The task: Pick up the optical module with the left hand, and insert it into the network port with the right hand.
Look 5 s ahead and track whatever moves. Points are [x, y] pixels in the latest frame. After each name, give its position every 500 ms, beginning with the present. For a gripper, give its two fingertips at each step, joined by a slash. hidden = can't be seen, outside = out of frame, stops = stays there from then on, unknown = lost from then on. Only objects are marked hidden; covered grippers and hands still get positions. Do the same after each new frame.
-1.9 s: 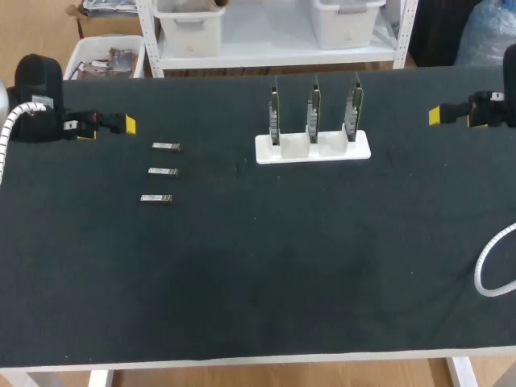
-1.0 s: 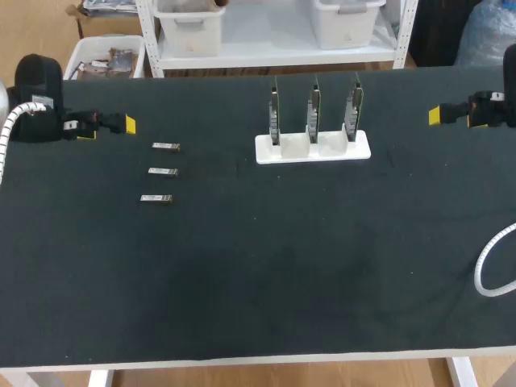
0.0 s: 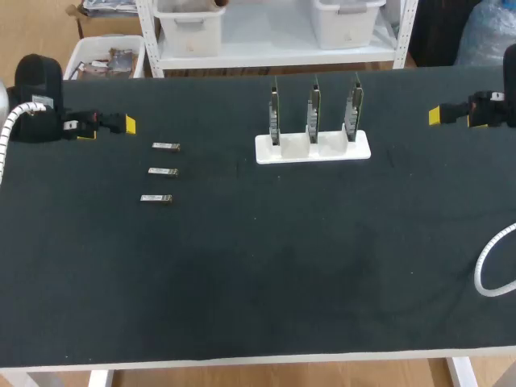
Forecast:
robot's left gripper: [94, 134]/[131, 129] [97, 134]/[134, 132] [96, 116]/[126, 135] [117, 98]/[133, 131] [131, 96]/[141, 128] [132, 87]/[139, 122] [145, 94]/[139, 132] [156, 97]/[145, 133] [160, 103]/[152, 136] [160, 111]/[155, 141] [163, 109]/[158, 140]

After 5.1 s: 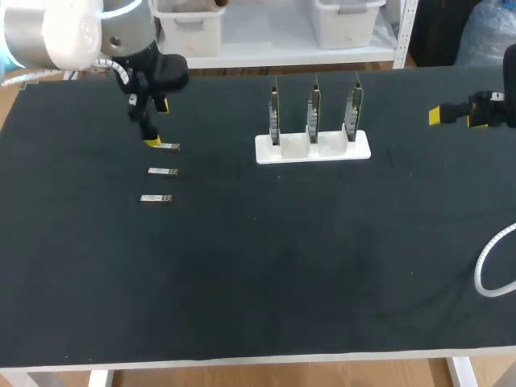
silver optical module: [166, 147] [166, 147] [166, 147] [166, 147] [166, 147] [166, 147] [166, 147] [156, 144] [160, 108] [161, 78] [168, 65]
robot's left gripper: [163, 113]/[156, 143] [163, 124]/[156, 156] [164, 127]/[157, 159] [165, 131]/[159, 161] [162, 133]/[156, 162] [161, 133]/[156, 162] [158, 143]/[156, 154] [142, 149]/[142, 152] [151, 114]/[152, 118] [154, 85]/[154, 88] [164, 74]/[165, 77]

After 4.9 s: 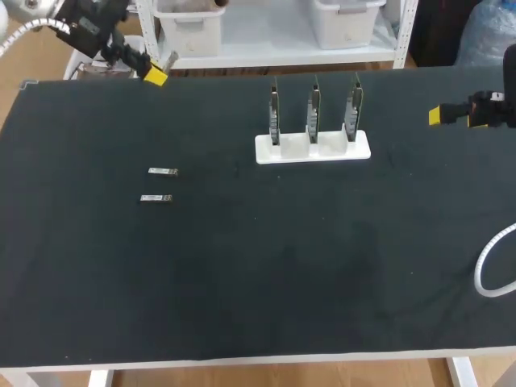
silver optical module: [168, 65] [171, 62] [172, 60] [194, 42] [220, 43] [243, 46] [254, 47] [261, 47] [268, 47] [273, 46] [275, 46]
robot's left gripper: [163, 77]/[163, 80] [166, 73]/[167, 76] [167, 72]/[168, 75] [196, 53]/[195, 56] [222, 57]/[222, 60] [244, 56]/[245, 59] [260, 64]/[261, 68] [266, 57]/[266, 61] [270, 58]/[270, 61] [274, 58]/[275, 61] [277, 58]/[277, 61]

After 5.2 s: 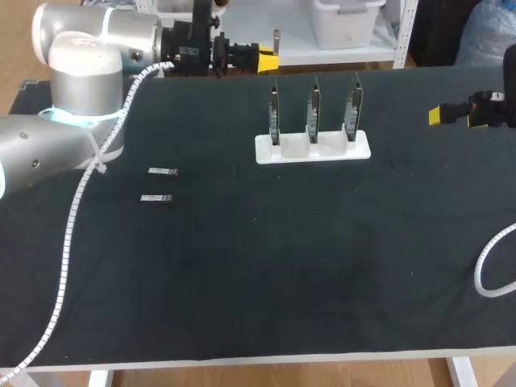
robot's right gripper: [433, 120]/[469, 122] [433, 120]/[469, 122] [424, 112]/[460, 106] [405, 75]/[435, 64] [391, 67]/[412, 59] [384, 65]/[399, 54] [357, 51]/[357, 28] [350, 43]/[347, 25] [327, 45]/[316, 21] [301, 37]/[292, 12] [289, 43]/[282, 19]

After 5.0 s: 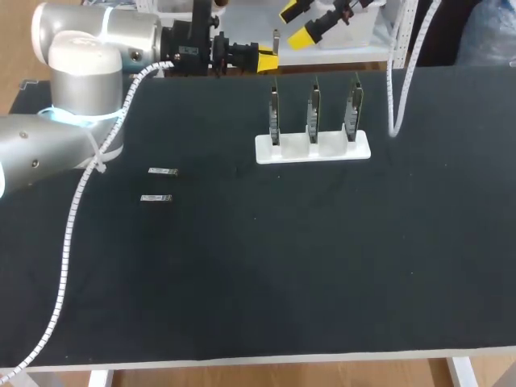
robot's left gripper: [277, 58]/[277, 61] [277, 58]/[277, 61] [277, 58]/[277, 61] [277, 58]/[277, 61] [277, 58]/[277, 61] [276, 58]/[277, 61] [276, 53]/[278, 66] [261, 45]/[264, 70] [240, 57]/[243, 81] [240, 64]/[244, 89] [241, 66]/[245, 91]
robot's right gripper: [289, 43]/[282, 19] [279, 46]/[274, 22] [276, 46]/[273, 22] [275, 47]/[273, 24] [271, 41]/[270, 27] [269, 36]/[269, 32] stops

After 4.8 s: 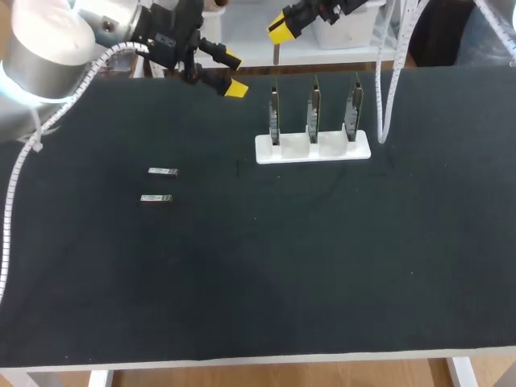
silver optical module: [277, 48] [277, 48] [278, 48] [279, 54] [278, 62] [278, 67] [276, 73] [275, 77] stops
robot's right gripper: [272, 37]/[271, 33] [272, 39]/[272, 35] [273, 38]/[272, 34] [274, 44]/[273, 40] [275, 51]/[274, 47] [273, 57]/[272, 53] [271, 63]/[270, 59] [270, 68]/[269, 64] [270, 66]/[269, 62] [269, 69]/[269, 65] [269, 72]/[268, 68]

